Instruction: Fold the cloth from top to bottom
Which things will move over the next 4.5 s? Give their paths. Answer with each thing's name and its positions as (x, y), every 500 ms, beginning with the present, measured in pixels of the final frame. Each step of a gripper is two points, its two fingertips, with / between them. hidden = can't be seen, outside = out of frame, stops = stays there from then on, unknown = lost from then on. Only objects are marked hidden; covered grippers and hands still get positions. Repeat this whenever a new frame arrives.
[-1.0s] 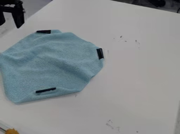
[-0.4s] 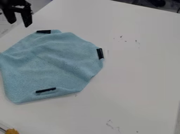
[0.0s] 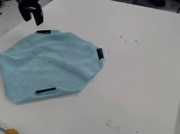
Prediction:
blue cloth with black clips: (49, 66) (49, 66) (49, 66) (49, 66) (48, 65) (47, 65) (47, 65) (47, 65) (47, 66) (47, 69)
black robot gripper: (28, 20)/(39, 25) (36, 23)/(47, 27) (39, 27)/(49, 30) (40, 29)/(50, 33) (41, 31)/(49, 34) (41, 32)/(45, 33) (41, 34)/(44, 35) (41, 37)/(45, 37) (42, 42)/(48, 43) (43, 50)/(55, 53)

